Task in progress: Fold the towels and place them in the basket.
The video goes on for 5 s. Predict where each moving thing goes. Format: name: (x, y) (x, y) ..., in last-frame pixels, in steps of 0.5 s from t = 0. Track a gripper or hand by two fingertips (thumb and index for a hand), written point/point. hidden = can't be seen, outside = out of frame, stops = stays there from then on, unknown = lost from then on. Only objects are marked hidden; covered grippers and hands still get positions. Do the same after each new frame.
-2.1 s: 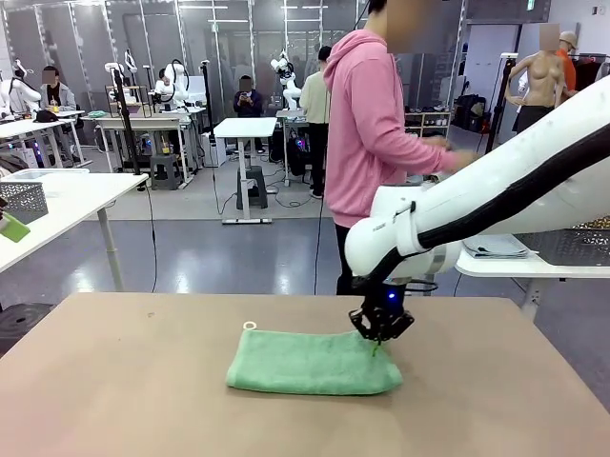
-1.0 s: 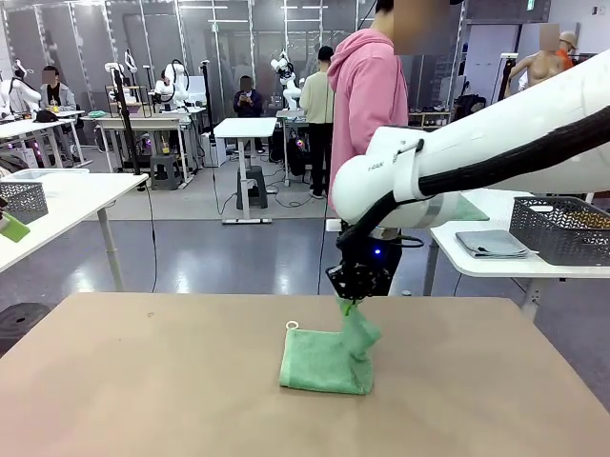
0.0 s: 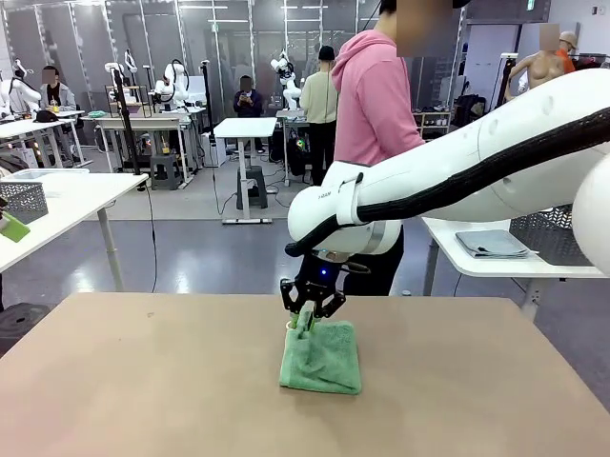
hand on the left: outside outside outside (417, 224)/(412, 231) (402, 247)/(393, 254) (400, 257)/(389, 266) (397, 258)/(386, 266) (422, 229)/(417, 237) outside outside outside
robot's right gripper: (317, 327)/(287, 320) (315, 323)/(282, 315) (320, 321)/(281, 312) (320, 321)/(281, 312) (320, 321)/(281, 312) (340, 306)/(300, 293) (396, 320)/(361, 299) (385, 343)/(358, 319) (370, 357)/(344, 334) (364, 364)/(339, 340) (353, 363)/(336, 346)

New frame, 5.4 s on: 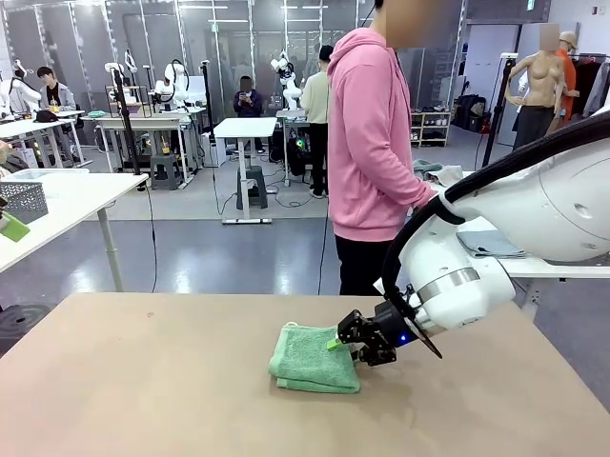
light green towel: (315, 358) (311, 357) (311, 356) (311, 356) (315, 355) (346, 350) (419, 354) (482, 358) (498, 362) (499, 365) (499, 368)
dark green towel: hidden (459, 218) (479, 228) hidden hidden (491, 236) stops
hand on the left: outside outside outside (498, 241)/(502, 249) (487, 247)/(487, 256) (411, 258)/(402, 268) (399, 252)/(385, 260) (417, 243)/(405, 252) (410, 264)/(396, 272) (400, 255)/(386, 263) (390, 247)/(376, 254)
robot's right gripper: (345, 363)/(329, 347) (337, 357)/(334, 354) (336, 355)/(335, 353) (337, 356)/(335, 354) (338, 354)/(336, 352) (366, 342)/(365, 340) (444, 347)/(441, 345) (512, 353)/(510, 351) (538, 354)/(508, 344) (541, 339)/(504, 331) (535, 337)/(494, 329)

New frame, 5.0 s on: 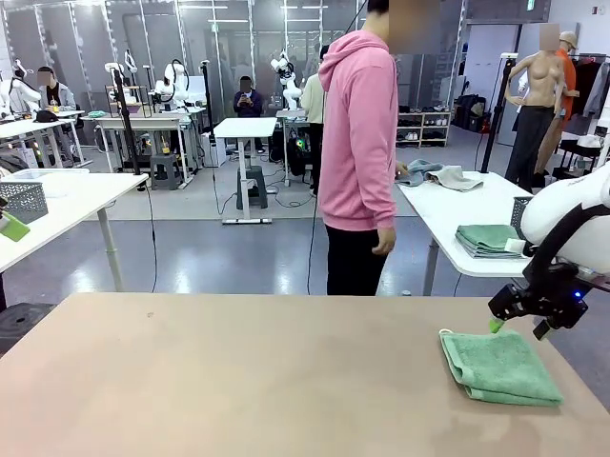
light blue towel: (421, 172) (420, 172) (419, 168) (416, 158) (375, 202) (307, 252) (291, 237) (277, 317) (273, 376) (274, 368) (274, 368)
hand on the left: (390, 247)/(376, 254) (389, 223)/(378, 231) (388, 217)/(376, 225) (387, 201)/(380, 210) (356, 166)/(361, 176) (266, 223)/(267, 240) (231, 179)/(233, 201) (212, 243)/(212, 268) (216, 306)/(218, 328) (228, 303)/(227, 323) (246, 298)/(238, 312)
hand on the right: (403, 172)/(409, 173) (404, 172)/(410, 173) (410, 160)/(417, 159) (417, 124)/(426, 121) (366, 147)/(375, 148) (333, 200)/(332, 214) (341, 184)/(349, 196) (346, 247)/(351, 265) (344, 316)/(352, 330) (355, 308)/(373, 313) (388, 263)/(408, 266)
robot's left gripper: (22, 235)/(5, 208) (22, 235)/(5, 208) (22, 235)/(5, 208) (7, 209)/outside outside outside stops
robot's right gripper: (535, 337)/(494, 329) (538, 337)/(496, 329) (538, 337)/(496, 329) (546, 290)/(505, 284) (585, 208)/(551, 215) outside/(607, 188) stops

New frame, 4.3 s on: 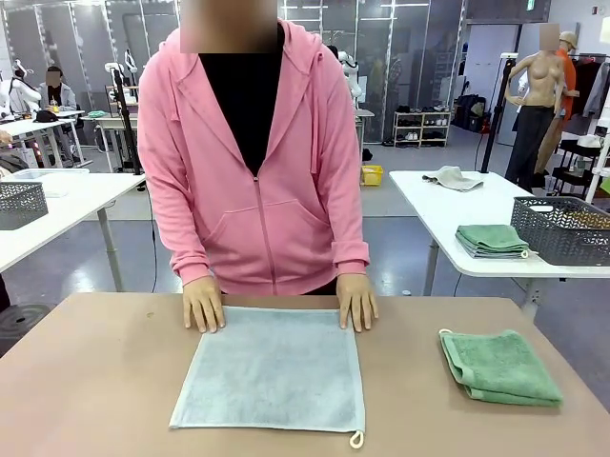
light grey towel: (454, 178) (454, 178) (454, 178) (454, 178) (454, 178) (454, 178) (454, 178) (429, 193) hidden hidden (405, 188)
hand on the left: (220, 305)/(223, 327) (239, 300)/(234, 316) (281, 277)/(284, 294) (345, 250)/(350, 267) (393, 212)/(397, 225) (425, 193)/(429, 201) (450, 183)/(454, 189) outside (420, 179)/(416, 188) (422, 182)/(417, 191) (424, 187)/(420, 196)
hand on the right: (342, 327)/(358, 331) (375, 281)/(394, 285) (385, 247)/(404, 249) (380, 230)/(393, 235) (373, 204)/(380, 208) outside outside outside outside outside (407, 151)/(416, 154)
robot's left gripper: outside outside outside outside outside (49, 271)/(75, 212) (106, 345)/(129, 288) (118, 362)/(137, 308) (121, 370)/(141, 317) (148, 409)/(165, 360) (170, 430)/(183, 383)
robot's right gripper: outside/(605, 191) outside/(605, 191) outside/(605, 191) outside/(605, 190) (580, 173)/(573, 210) (477, 255)/(483, 307) (428, 333)/(439, 387) (409, 345)/(417, 397) (406, 349)/(414, 401) (370, 379)/(376, 430) (359, 396)/(363, 445)

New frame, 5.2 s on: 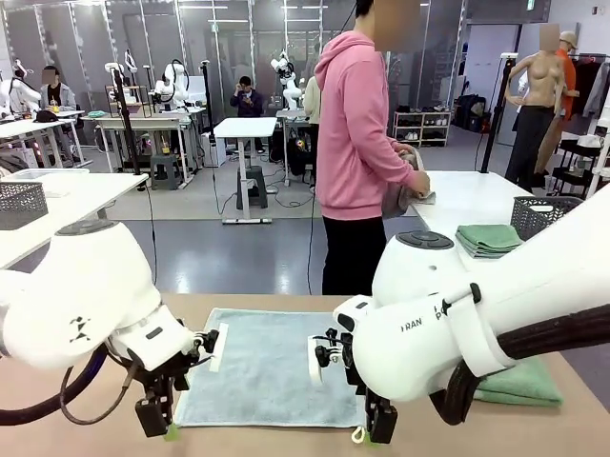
light grey towel: (405, 188) (411, 194) (417, 200) (450, 178) (465, 177) (458, 199) (459, 203) (459, 203) hidden hidden (459, 203)
hand on the left: (425, 189)/(421, 198) (439, 188)/(434, 198) (452, 188)/(447, 199) (488, 154)/(486, 165) (498, 153)/(495, 165) (461, 196)/(456, 206) (448, 204)/(444, 213) (454, 194)/(451, 203) outside (491, 189)/(494, 197) outside
hand on the right: (407, 151)/(416, 154) (414, 155)/(422, 158) (421, 159)/(429, 162) (451, 138)/(460, 138) (463, 140)/(472, 140) outside outside outside outside outside outside
robot's left gripper: (173, 437)/(185, 390) (169, 451)/(180, 405) (167, 455)/(177, 409) (170, 453)/(181, 410) (177, 439)/(180, 422) (181, 429)/(182, 423) (182, 426)/(182, 424) (187, 397)/(187, 395) (192, 361)/(193, 359) (192, 361)/(192, 359) (205, 323)/(205, 322)
robot's right gripper: (362, 399)/(368, 447) (365, 401)/(372, 448) (361, 400)/(367, 444) (357, 400)/(361, 443) (356, 412)/(357, 431) (354, 418)/(354, 419) (356, 418)/(356, 423) (350, 392)/(350, 397) (354, 365)/(354, 370) (351, 368)/(351, 372) (347, 348)/(347, 352)

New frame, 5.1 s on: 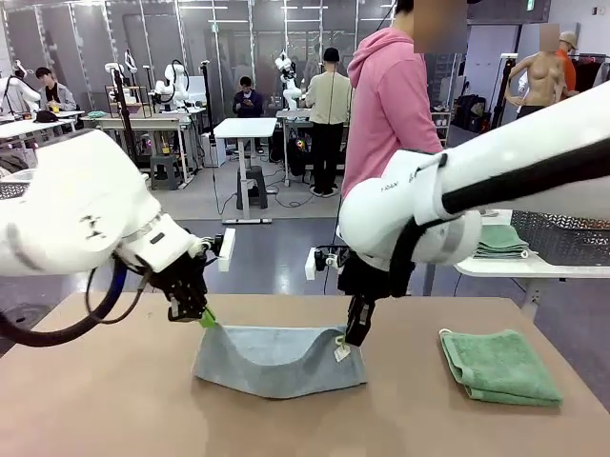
light blue towel: (279, 362) (280, 355) (279, 348) stops
hand on the left: outside (463, 206)/(462, 212) (446, 204)/(441, 211) (439, 204)/(433, 209) outside outside outside outside outside (450, 204)/(442, 209) outside
robot's left gripper: (211, 321)/(211, 320) (222, 310)/(222, 309) (211, 308)/(211, 307) (203, 313)/(203, 312) (206, 317)/(208, 309) (204, 318)/(211, 298) (206, 316)/(211, 293) (207, 316)/(212, 293) (200, 313)/(199, 288) (187, 297)/(182, 271) (135, 284)/(129, 254)
robot's right gripper: (347, 344)/(346, 347) (344, 332)/(343, 335) (345, 323)/(344, 324) (345, 321)/(344, 322) (348, 324)/(345, 327) (350, 314)/(341, 323) (352, 307)/(341, 318) (351, 308)/(340, 318) (357, 308)/(344, 320) (362, 311)/(333, 320) (371, 320)/(335, 326)

